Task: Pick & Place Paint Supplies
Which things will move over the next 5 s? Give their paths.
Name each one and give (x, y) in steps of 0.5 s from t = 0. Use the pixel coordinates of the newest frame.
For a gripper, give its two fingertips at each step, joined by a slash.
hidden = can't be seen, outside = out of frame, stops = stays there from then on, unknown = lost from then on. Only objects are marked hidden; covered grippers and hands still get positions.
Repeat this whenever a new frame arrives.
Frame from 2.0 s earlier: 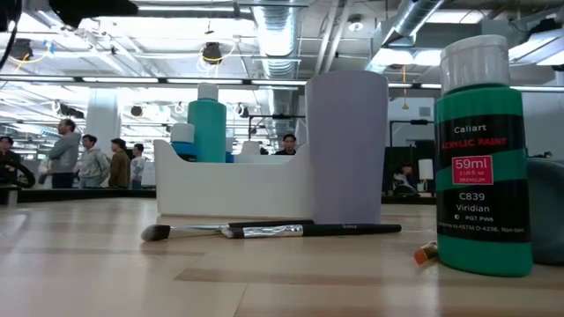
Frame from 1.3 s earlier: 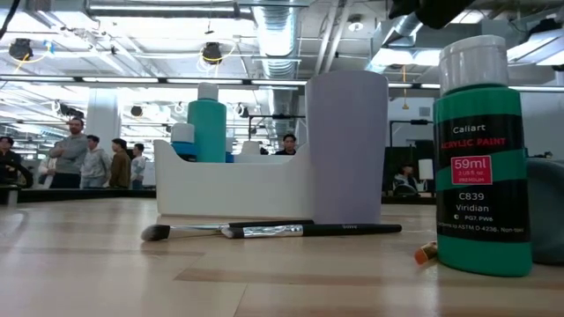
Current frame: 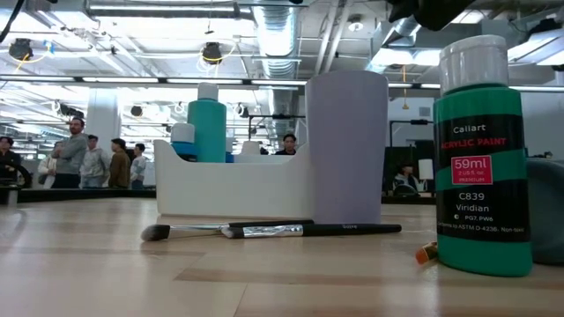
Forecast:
robot's right gripper: outside outside outside outside outside outside outside/(221, 2) outside outside outside outside

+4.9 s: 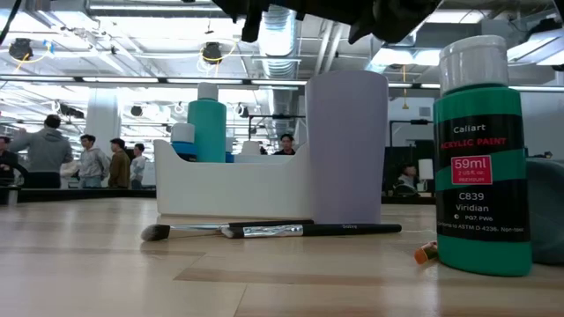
pink paint bottle: hidden (200, 0) (173, 2) (159, 4) (161, 4) (170, 5) (182, 6) (192, 10) (196, 16) (198, 21) (200, 26)
robot's left gripper: outside outside outside outside outside outside outside outside outside (236, 0)/outside (235, 41)/(227, 12)
robot's right gripper: outside outside outside outside outside outside outside outside outside outside outside/(204, 2)

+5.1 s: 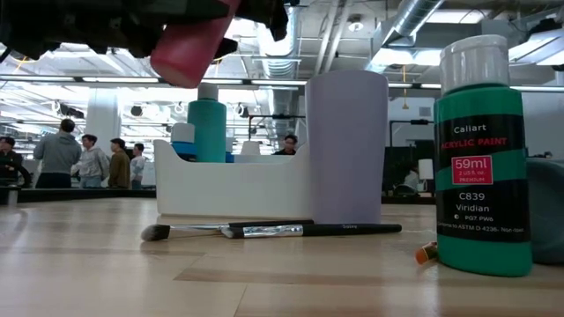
pink paint bottle: (200, 27) (234, 42) (263, 80) (269, 107) (270, 115) (265, 125) (259, 134) (253, 144) stops
robot's left gripper: (235, 41)/(226, 8) (199, 37)/(184, 2) (164, 23)/outside (163, 27)/outside (163, 28)/outside (163, 32)/outside (163, 35)/outside stops
robot's right gripper: outside/(205, 3) outside/(230, 18) (247, 48)/(258, 59) (254, 80)/(266, 89) (256, 89)/(267, 96) (247, 113)/(258, 118) (240, 115)/(249, 120) (238, 131)/(248, 135) (240, 133)/(250, 138) (234, 127)/(248, 133) (236, 130)/(250, 136)

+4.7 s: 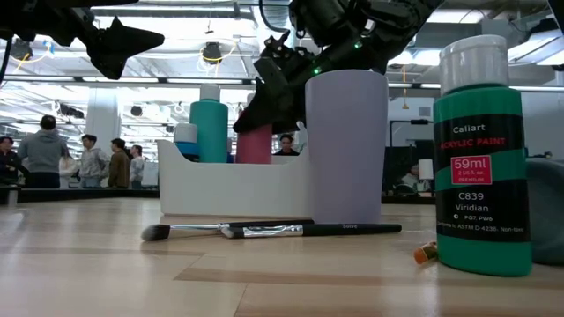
pink paint bottle: (254, 145) (254, 145) (255, 145) (255, 145) (261, 145) (271, 145) (270, 145) (270, 146) (269, 146) (262, 146) (253, 145)
robot's right gripper: (235, 129)/(249, 135) (236, 130)/(250, 136) (236, 132)/(250, 138) (238, 135)/(251, 140) (245, 138)/(257, 142) (263, 128)/(273, 135) (258, 124)/(269, 131) (267, 135)/(277, 140) (264, 132)/(274, 137) (264, 132)/(273, 136) (256, 122)/(264, 127)

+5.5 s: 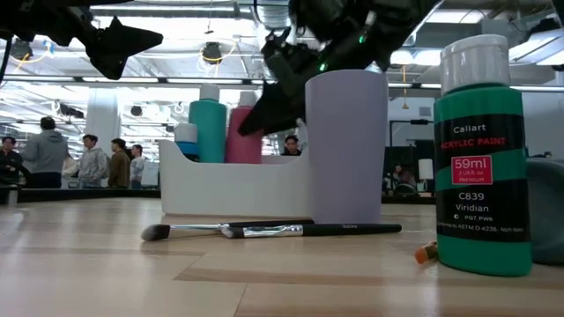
robot's left gripper: (160, 35)/outside (159, 37)/outside (159, 37)/outside (159, 37)/outside (159, 37)/outside (159, 38)/outside (159, 44)/(131, 5) (168, 22)/outside (179, 32)/outside outside outside
robot's right gripper: (243, 132)/(252, 136) (247, 132)/(257, 137) (247, 133)/(257, 137) (246, 133)/(259, 139) (254, 146)/(269, 150) (265, 136)/(277, 140) (255, 78)/(267, 93) (238, 37)/(255, 66) (250, 8)/(264, 45) outside outside/(540, 23)

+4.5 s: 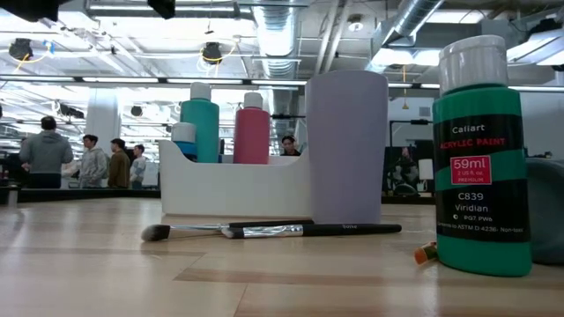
gray paint bottle: (534, 211) (534, 211) (534, 211) (534, 211) (534, 211) (534, 211) (534, 211) (533, 209) (528, 209) (521, 208) (507, 205)
orange-bristled paintbrush: (454, 244) (454, 244) (454, 244) (454, 244) (454, 244) (454, 244) (454, 244) (454, 244) (444, 240) (422, 235) (397, 232)
robot's right gripper: outside outside/(530, 11) outside outside outside outside/(561, 164) outside outside outside outside outside

